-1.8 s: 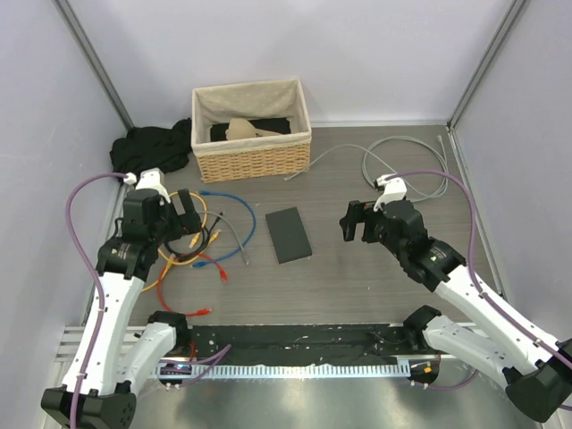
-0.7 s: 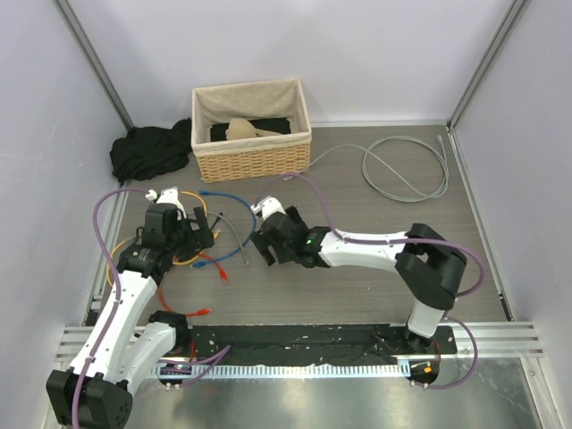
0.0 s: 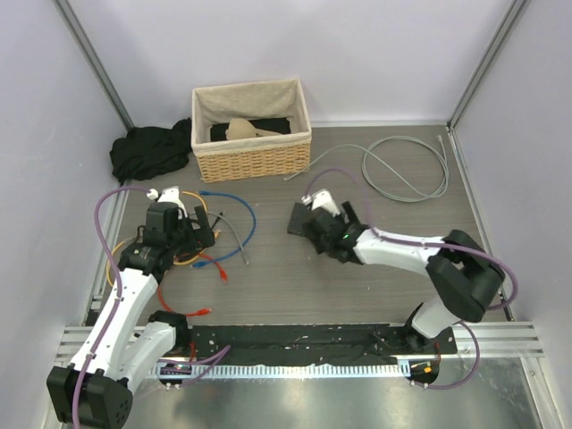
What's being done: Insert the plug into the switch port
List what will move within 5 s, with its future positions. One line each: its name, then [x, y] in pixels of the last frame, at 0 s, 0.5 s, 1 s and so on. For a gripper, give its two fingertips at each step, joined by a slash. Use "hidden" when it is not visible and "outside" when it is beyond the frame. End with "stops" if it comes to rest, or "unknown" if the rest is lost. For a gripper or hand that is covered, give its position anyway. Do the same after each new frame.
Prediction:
black network switch: [317, 223] [320, 220] [324, 220] [327, 228] [328, 231] [316, 236] [303, 240] stops
short gray ethernet cable: [219, 225] [219, 225] [219, 225] [219, 225] [219, 225] [219, 225] [219, 225] [217, 226] [207, 185] [246, 200] [305, 244]
robot's left gripper: [182, 241]/[212, 233] [184, 241]/[214, 234] [184, 240]/[214, 233] [186, 240]/[216, 233] [193, 240]/[222, 234] [190, 238]/[220, 232] [199, 247]/[225, 237] [227, 233]/[237, 229] [229, 212]/[229, 212] [252, 152]/[252, 152] [314, 246]/[314, 247]
robot's right gripper: [324, 239]/[351, 226] [279, 195]/[304, 183] [272, 213]/[295, 202] [286, 220]/[312, 212] [337, 213]/[363, 216] [321, 224]/[344, 228] [317, 224]/[342, 227] [340, 219]/[368, 220] [345, 227]/[373, 229] [343, 226]/[370, 221] [358, 215]/[388, 210]

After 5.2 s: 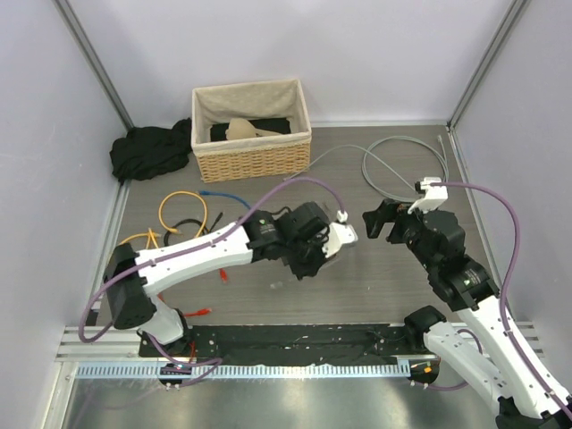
short gray ethernet cable: [316, 257] [317, 263] [318, 268] [318, 268] [318, 268] [318, 268] [320, 269] [326, 272] [326, 275] stops
robot's left gripper: [315, 272]/[315, 272] [301, 293]/[302, 297] [295, 265]/[299, 278] [232, 212]/[261, 221] [202, 233]/[231, 227] [205, 238]/[233, 231] [208, 241]/[235, 235] [224, 242]/[247, 232] [242, 246]/[263, 237] [258, 254]/[267, 249] [265, 255]/[269, 253]
robot's right gripper: [364, 214]/[395, 213] [355, 232]/[385, 235] [348, 233]/[376, 234] [318, 250]/[343, 240] [277, 300]/[287, 279] [276, 312]/[280, 296] [275, 299]/[276, 299] [285, 267]/[285, 267] [280, 274]/[280, 273] stops

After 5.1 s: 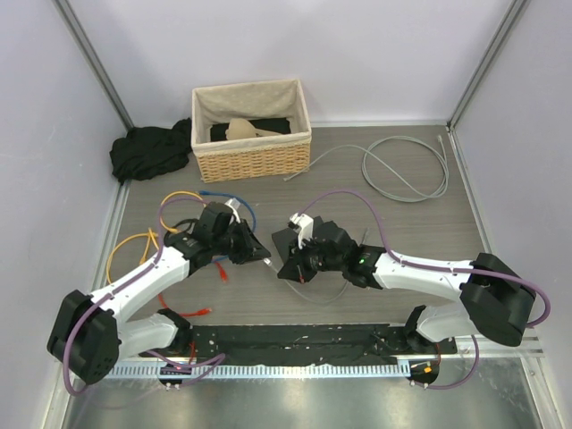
short gray ethernet cable: [324, 276] [325, 277] [329, 280] [329, 282] [329, 282] [330, 282] [372, 291] [383, 296] stops
robot's left gripper: [267, 255]/[269, 254] [267, 256]/[267, 256] [253, 255]/[260, 251] [224, 249]/[238, 241] [222, 252]/[240, 243] [228, 250]/[249, 240] [246, 227]/[272, 223] [282, 208]/[307, 217] [288, 212]/[310, 225] [293, 214]/[315, 226] [296, 217]/[317, 229]
robot's right gripper: [280, 273]/[281, 273] [280, 274]/[288, 267] [275, 287]/[287, 272] [269, 295]/[278, 280] [270, 287]/[272, 283] [283, 284]/[284, 283] [322, 269]/[322, 269] [335, 271]/[336, 271] [333, 265]/[333, 265] [333, 261]/[334, 261] [332, 259]/[332, 259]

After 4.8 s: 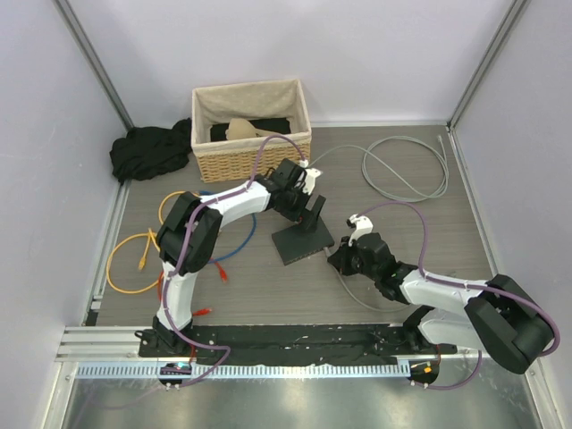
short gray ethernet cable: [383, 295] [383, 295] [383, 293] [382, 291] [381, 289] [381, 288] [382, 287] [382, 286] [382, 285] [384, 283] [388, 276]
robot's right gripper: [331, 258]/[332, 258] [332, 258]/[333, 258] [331, 257]/[332, 256] [329, 253]/[330, 253] [326, 253]/[327, 253] [328, 250]/[328, 250] [327, 248]/[328, 248] [326, 247]/[327, 247] [326, 246]/[327, 246] [328, 245]/[328, 245] [334, 236]/[336, 235]

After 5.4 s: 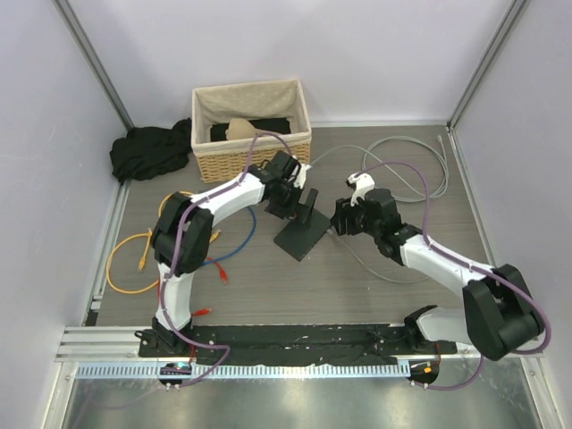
blue ethernet cable: [231, 229] [231, 229] [231, 229] [231, 229] [231, 229] [232, 230] [233, 235] [233, 239] [234, 239] [234, 239] [225, 246]
robot's left gripper: [285, 217]/[309, 224] [237, 223]/[267, 221] [213, 210]/[234, 200] [187, 199]/[198, 186] [194, 196]/[200, 189] [197, 196]/[200, 192] [195, 211]/[201, 205] [197, 201]/[203, 194] [198, 202]/[203, 195] [197, 206]/[202, 198] [200, 207]/[203, 201]
robot's right gripper: [332, 221]/[346, 215] [333, 222]/[356, 215] [332, 228]/[354, 221] [334, 233]/[357, 226] [334, 233]/[357, 226] [333, 236]/[355, 229] stops

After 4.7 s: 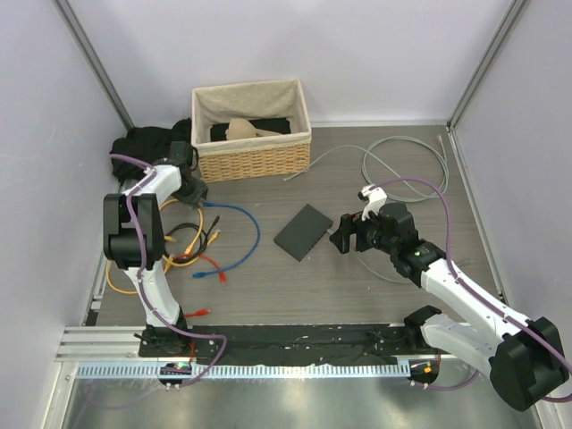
blue ethernet cable: [234, 239] [220, 250] [222, 251] [236, 256] [244, 259] [245, 260] [281, 286] [304, 301] [296, 306] [287, 312] [298, 305]
robot's left gripper: [197, 206]/[202, 198] [202, 205]/[203, 203] [208, 194]/[209, 193] [240, 201]/[241, 200] [246, 205]/[247, 204] [247, 207]/[249, 205] [240, 209]/[258, 197] [257, 202]/[281, 196] [270, 209]/[294, 208] [265, 208]/[289, 210] [275, 201]/[298, 205]
robot's right gripper: [330, 238]/[352, 230] [330, 239]/[351, 230] [314, 229]/[334, 220] [258, 212]/[276, 205] [250, 212]/[262, 209] [253, 214]/[254, 214] [287, 238]/[287, 238] [325, 249]/[326, 249] [315, 259]/[316, 259] [288, 258]/[289, 258] [323, 251]/[324, 251]

